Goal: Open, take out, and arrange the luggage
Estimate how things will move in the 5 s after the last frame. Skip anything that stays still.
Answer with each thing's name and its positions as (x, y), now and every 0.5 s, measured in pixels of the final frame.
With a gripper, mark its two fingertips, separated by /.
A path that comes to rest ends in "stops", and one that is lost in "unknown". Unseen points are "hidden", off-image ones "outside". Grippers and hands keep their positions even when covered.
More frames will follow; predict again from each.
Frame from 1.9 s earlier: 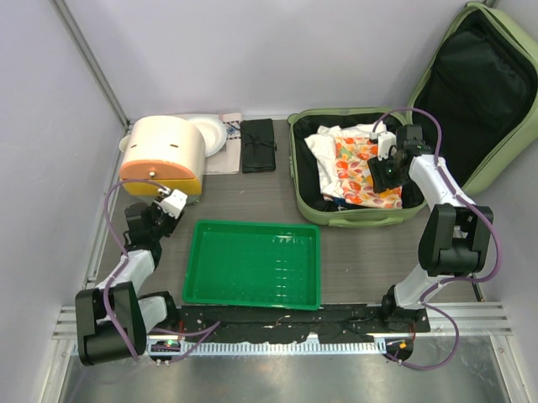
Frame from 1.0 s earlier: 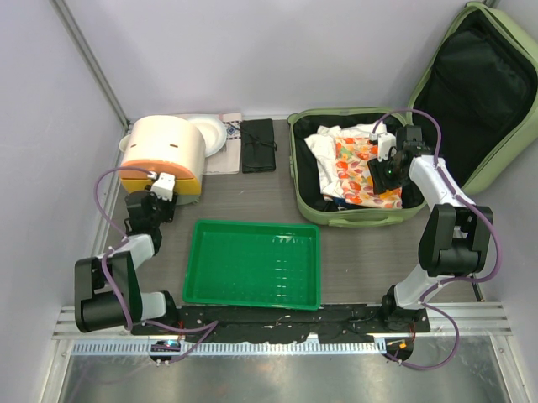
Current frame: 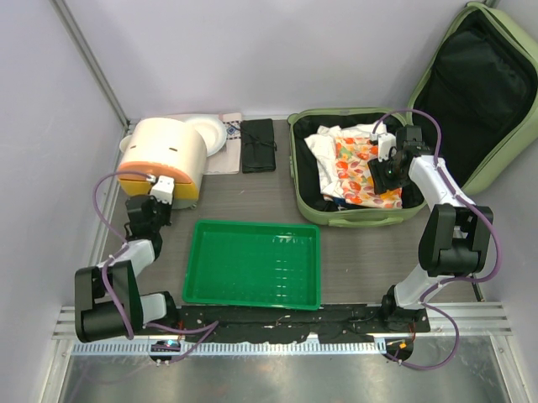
cream rounded drawer box: (162, 161) (162, 171) (161, 181) (161, 186) (161, 186) (161, 186) (161, 185) (161, 184) stops
robot's left gripper: (161, 203)/(167, 205) (160, 216)/(166, 218) (159, 226)/(165, 228) (161, 231)/(166, 234) (161, 230)/(166, 233) (161, 230)/(166, 233) (161, 230)/(167, 233) (164, 231)/(169, 234) (164, 233)/(168, 237) (165, 234)/(169, 238) (171, 248)/(181, 262)
robot's right gripper: (376, 193)/(388, 189) (376, 193)/(389, 189) (376, 192)/(389, 188) (325, 167)/(340, 156) (203, 182)/(211, 163) (173, 194)/(181, 172) (166, 203)/(174, 180) (169, 196)/(176, 175) (170, 186)/(178, 167) (173, 182)/(181, 165) (174, 183)/(183, 165)

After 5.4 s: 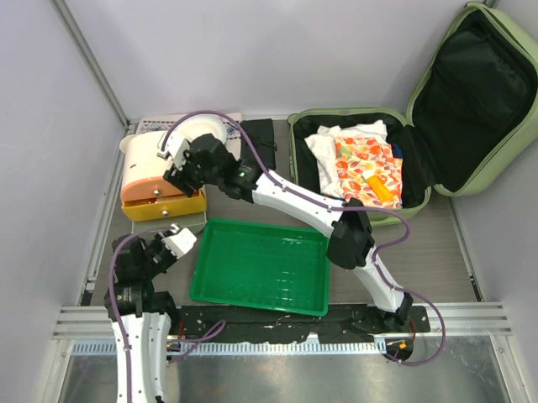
orange tube with white cap: (377, 186) (377, 186) (377, 186) (377, 186) (377, 186) (377, 186) (348, 176) (302, 175) (262, 188) (222, 201) (201, 210)
robot's left gripper: (172, 241)/(176, 245) (173, 221)/(173, 221) (170, 209)/(171, 210) (163, 196)/(177, 204) (166, 198)/(182, 205) (164, 203)/(181, 207) (146, 197)/(163, 193) (144, 186)/(156, 179) (172, 202)/(179, 197) (175, 209)/(181, 203) (177, 208)/(182, 202)
robot's right gripper: (173, 184)/(184, 165) (194, 156)/(209, 140) (288, 154)/(305, 145) (361, 168)/(378, 163) (373, 183)/(387, 178) (366, 189)/(380, 183) (366, 183)/(372, 179) (274, 181)/(277, 173) (214, 206)/(215, 197) (200, 211)/(201, 202) (196, 213)/(197, 205)

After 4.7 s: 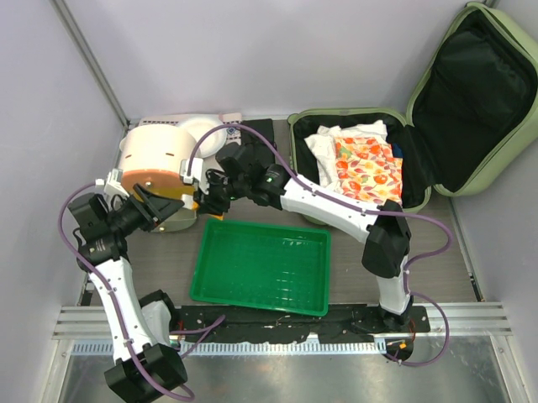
cream rounded drawer box: (158, 175) (158, 175) (158, 175) (158, 175) (158, 175) (158, 175) (158, 175) (158, 172) (159, 167) stops
orange tube with white cap: (203, 207) (198, 211) (186, 211) (163, 207) (160, 215) (162, 217) (162, 217) (162, 214) hidden hidden hidden
robot's left gripper: (176, 207)/(181, 201) (179, 206)/(181, 203) (158, 201)/(159, 200) (143, 203)/(143, 202) (142, 217)/(148, 199) (135, 216)/(135, 215) (142, 240)/(142, 240) (153, 221)/(152, 219) (154, 212)/(153, 208) (145, 210)/(146, 191) (138, 197)/(148, 184)
robot's right gripper: (198, 211)/(199, 203) (193, 218)/(194, 209) (193, 217)/(198, 192) (210, 203)/(217, 180) (213, 202)/(221, 180) (208, 183)/(218, 162) (221, 178)/(233, 160) (236, 179)/(248, 161) (246, 178)/(259, 161) (267, 179)/(281, 163) (272, 214)/(277, 198)

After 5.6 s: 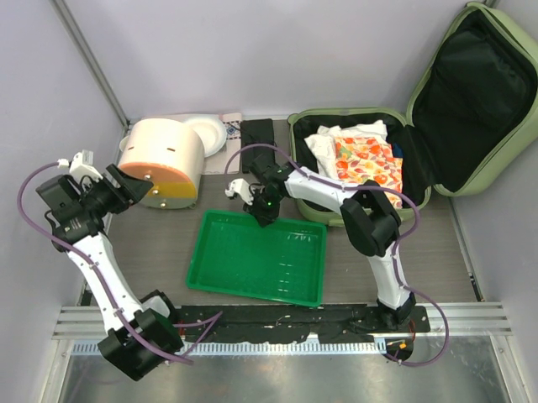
green plastic tray: (258, 258) (254, 248) (251, 233) (251, 216) (251, 209) stops
orange floral cloth: (368, 172) (368, 172) (368, 172) (368, 172) (368, 172) (368, 172) (368, 172) (368, 172) (368, 174) (361, 169) (323, 173)
robot's left gripper: (137, 190)/(150, 182) (138, 189)/(152, 183) (142, 185)/(158, 179) (144, 187)/(160, 181) (144, 185)/(161, 181) (172, 165)/(191, 173) (206, 176)/(221, 188) (210, 179)/(224, 189) (209, 181)/(224, 192) (208, 183)/(223, 193) (205, 184)/(221, 194)
robot's right gripper: (263, 225)/(263, 222) (269, 221)/(270, 218) (278, 210)/(281, 208) (287, 199)/(291, 198) (267, 194)/(288, 192) (325, 138)/(344, 133) (348, 176)/(357, 174) (342, 183)/(352, 180) (347, 180)/(348, 179) (345, 166)/(345, 166) (302, 174)/(302, 174)

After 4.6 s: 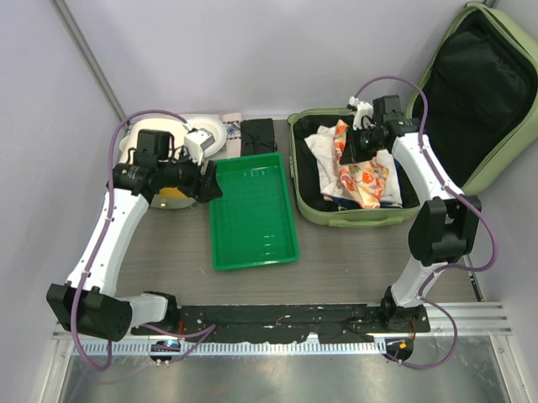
orange floral cloth: (360, 168) (316, 175) (283, 189) (254, 214) stops
robot's left gripper: (208, 183)/(223, 193) (204, 184)/(220, 194) (192, 182)/(210, 191) (188, 186)/(208, 194) (188, 170)/(211, 183) (206, 171)/(226, 182) (216, 170)/(235, 182) (221, 166)/(240, 177) (247, 156)/(270, 156) (283, 155)/(305, 140) (297, 158)/(314, 138)
robot's right gripper: (341, 163)/(341, 163) (295, 177)/(295, 177) (252, 196)/(252, 196) (231, 215)/(242, 214) (292, 132)/(306, 129) (331, 180)/(346, 175) (325, 195)/(340, 187) (332, 188)/(334, 187) (341, 169)/(342, 169) (341, 171)/(341, 171) (349, 168)/(350, 167)

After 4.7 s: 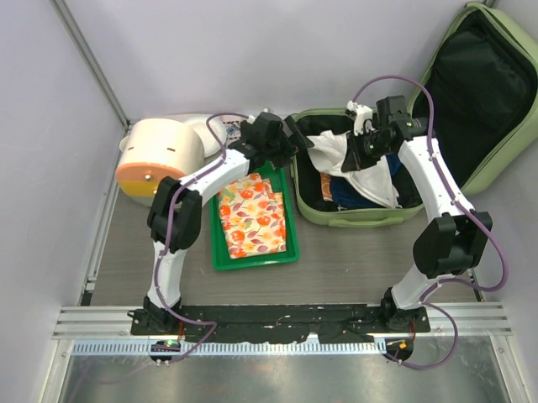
white garment: (357, 161) (358, 161) (358, 160) (359, 160) (361, 160) (362, 160) (363, 160) (364, 160) (353, 165) (326, 179) (293, 188)
robot's left gripper: (292, 159)/(312, 143) (297, 154)/(314, 134) (304, 141)/(322, 122) (310, 154)/(328, 135) (315, 158)/(333, 138) (319, 159)/(335, 138) (320, 162)/(336, 141) (326, 155)/(330, 150) (324, 144)/(324, 144) (295, 153)/(296, 153) (258, 170)/(259, 170)
robot's right gripper: (344, 170)/(344, 170) (350, 167)/(350, 167) (351, 164)/(351, 164) (352, 164)/(352, 164) (354, 162)/(354, 162) (361, 157)/(361, 157) (362, 155)/(362, 155) (362, 161)/(362, 161) (355, 173)/(355, 173) (310, 193)/(311, 193) (273, 209)/(273, 209)

